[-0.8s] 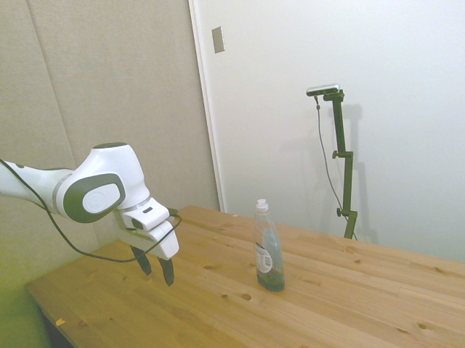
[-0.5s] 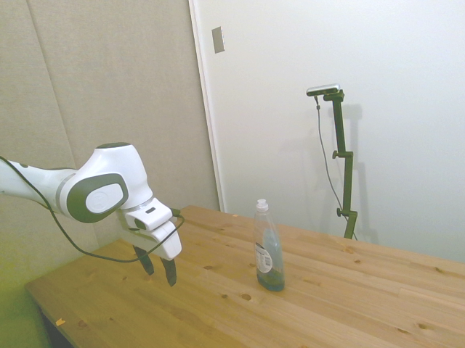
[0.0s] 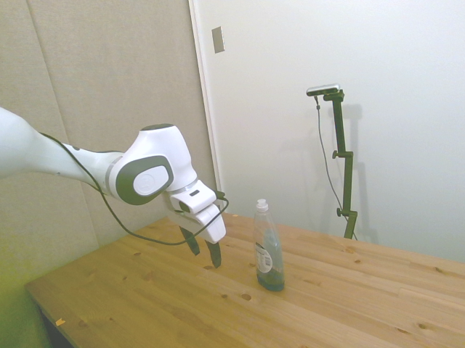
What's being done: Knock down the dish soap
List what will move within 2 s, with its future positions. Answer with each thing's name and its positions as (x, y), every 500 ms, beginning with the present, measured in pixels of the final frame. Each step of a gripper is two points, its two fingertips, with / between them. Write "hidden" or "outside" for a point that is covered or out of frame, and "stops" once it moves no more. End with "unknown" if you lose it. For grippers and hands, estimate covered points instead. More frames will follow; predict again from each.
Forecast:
clear dish soap bottle: (268, 250) (268, 250) (268, 250) (277, 249) (291, 246)
gripper: (216, 261)/(198, 249) (238, 257)/(223, 247) (244, 257)/(236, 251) (259, 238)/(259, 237) (282, 228)/(282, 228)

